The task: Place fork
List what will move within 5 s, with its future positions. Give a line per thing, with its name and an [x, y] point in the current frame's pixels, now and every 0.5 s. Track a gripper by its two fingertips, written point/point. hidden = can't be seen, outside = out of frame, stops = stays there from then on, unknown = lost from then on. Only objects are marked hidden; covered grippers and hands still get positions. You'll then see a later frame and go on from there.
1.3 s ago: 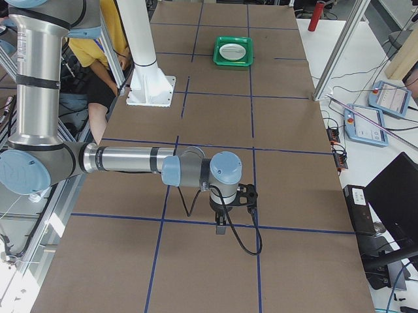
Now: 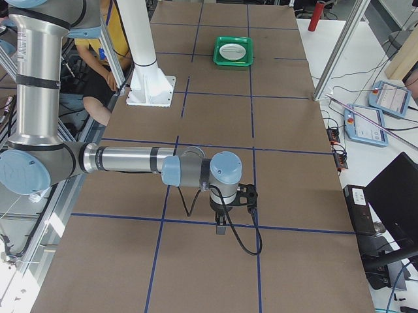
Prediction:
pale plastic fork: [233, 51] [233, 51] [233, 51] [233, 51] [233, 51] [233, 50] [233, 47] [236, 37] [236, 37] [235, 41] [235, 43]
right gripper: outside outside outside [234, 50]/[234, 48] [233, 52]/[233, 50] [233, 52]/[233, 50] [234, 48]/[234, 47] [236, 38]/[236, 37] [236, 38]/[236, 37] [235, 42]/[235, 41] [238, 36]/[238, 34]

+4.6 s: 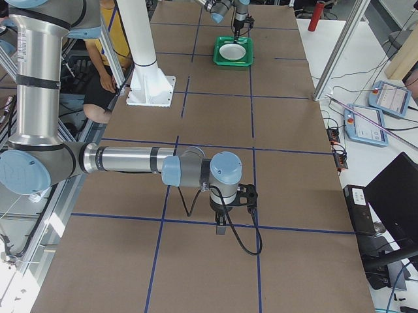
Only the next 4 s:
right gripper: [235, 43]/[235, 42] [240, 33]/[240, 31] [244, 22]/[244, 21] [246, 17]/[246, 15] outside outside outside outside outside

